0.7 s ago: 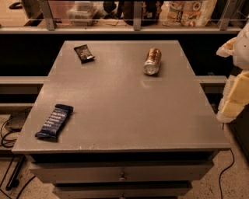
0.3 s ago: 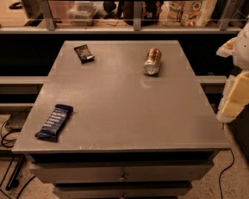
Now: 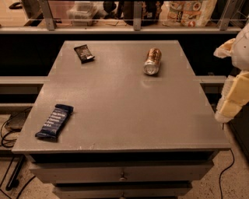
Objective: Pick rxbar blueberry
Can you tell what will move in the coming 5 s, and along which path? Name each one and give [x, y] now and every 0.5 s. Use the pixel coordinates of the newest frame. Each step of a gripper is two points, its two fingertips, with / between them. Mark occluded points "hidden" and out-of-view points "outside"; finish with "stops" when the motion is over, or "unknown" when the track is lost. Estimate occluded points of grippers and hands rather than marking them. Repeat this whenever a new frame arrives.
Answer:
robot gripper: [215, 54]/[219, 118] [201, 60]/[209, 121] [177, 58]/[188, 122] [153, 55]/[165, 122] [141, 58]/[150, 122] [129, 60]/[136, 122] [112, 64]/[115, 123] [92, 68]/[92, 125] [85, 70]/[82, 127] [80, 74]/[76, 129] [71, 79]/[65, 133]

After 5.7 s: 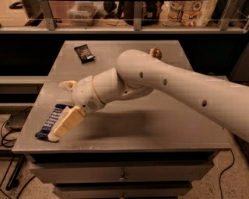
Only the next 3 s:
blue rxbar blueberry bar: [55, 122] [55, 122] [55, 122] [55, 121] [55, 119] [55, 116] [58, 110]
robot gripper: [60, 85]/[52, 138] [58, 90]/[50, 141] [59, 95]/[50, 145] [60, 98]/[50, 143] [58, 102]/[49, 136] [57, 103]/[50, 129] [59, 96]/[53, 123]

